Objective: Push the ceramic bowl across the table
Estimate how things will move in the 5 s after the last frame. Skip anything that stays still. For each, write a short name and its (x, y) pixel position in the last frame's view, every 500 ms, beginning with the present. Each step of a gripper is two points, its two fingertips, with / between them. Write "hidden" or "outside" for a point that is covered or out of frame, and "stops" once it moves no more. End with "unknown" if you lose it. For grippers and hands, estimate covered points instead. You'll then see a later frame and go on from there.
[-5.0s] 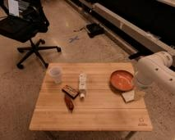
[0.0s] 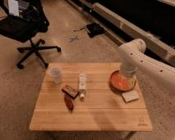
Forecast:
robot's right gripper: (129, 87)/(118, 76) (128, 85)/(118, 75) (128, 83)/(117, 74) (128, 82)/(117, 73) (128, 81)/(116, 73) (128, 81)/(116, 73) (128, 80)/(115, 73) (128, 80)/(115, 73) (127, 84)/(115, 77) (125, 86)/(114, 79) (124, 87)/(113, 80)

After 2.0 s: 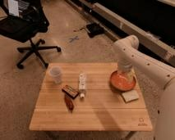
orange ceramic bowl: (123, 80) (123, 80) (123, 80) (123, 80) (123, 80) (123, 80) (123, 80) (123, 81) (122, 82) (118, 84) (113, 86)
robot's right gripper: (128, 81)/(116, 73) (128, 81)/(116, 73) (128, 80)/(115, 73) (128, 80)/(115, 73) (127, 84)/(115, 77) (125, 86)/(114, 79) (124, 87)/(113, 80) (123, 88)/(112, 82) (121, 90)/(109, 85) (118, 92)/(105, 87) (114, 94)/(101, 90)

